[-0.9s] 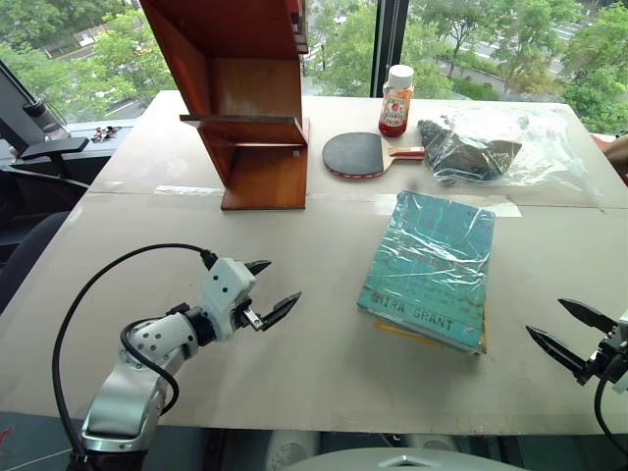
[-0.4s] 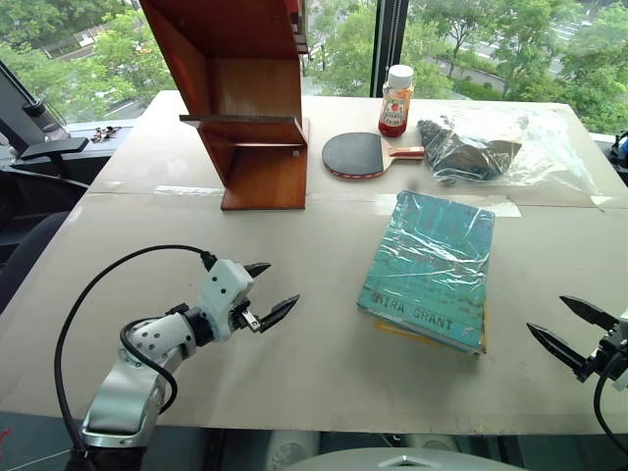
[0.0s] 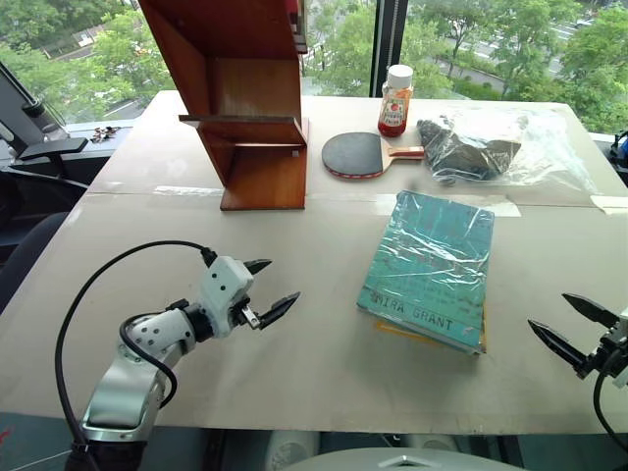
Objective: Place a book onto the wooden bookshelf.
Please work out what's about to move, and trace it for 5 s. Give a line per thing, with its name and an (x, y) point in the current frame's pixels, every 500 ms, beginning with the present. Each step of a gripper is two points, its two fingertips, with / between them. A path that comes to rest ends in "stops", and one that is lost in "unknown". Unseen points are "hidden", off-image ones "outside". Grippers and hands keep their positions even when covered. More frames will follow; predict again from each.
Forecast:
teal plastic-wrapped book: (432, 267) (432, 267) (432, 267) (414, 263) (411, 264) (411, 264) (414, 249) (429, 161) (412, 49) (277, 87) (251, 90)
left gripper: (273, 261)/(300, 291) (276, 238)/(295, 279) (273, 231)/(283, 281) (276, 239)/(285, 287) (308, 258)/(319, 294) (359, 267)/(356, 287) (387, 258)/(381, 266) (385, 186)/(380, 189) (342, 81)/(338, 68) (248, 97)/(242, 83) (234, 96)/(228, 82)
right gripper: (528, 319)/(561, 293) (516, 270)/(561, 257) (490, 236)/(495, 231) (470, 239)/(475, 232) (491, 258)/(501, 245) (514, 297)/(535, 262) (532, 311)/(560, 264) (545, 268)/(574, 222) (551, 190)/(573, 146) (549, 150)/(561, 109) (540, 147)/(549, 110)

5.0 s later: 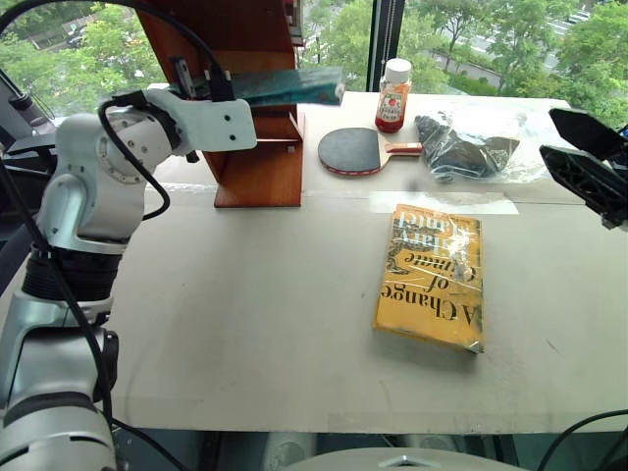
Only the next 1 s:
teal plastic-wrapped book: (251, 90) (252, 97) (252, 104)
left gripper: (234, 96)/(228, 82) (210, 111)/(230, 117) (186, 126)/(232, 151)
right gripper: (540, 147)/(549, 110) (536, 178)/(550, 142) (532, 209)/(551, 175)

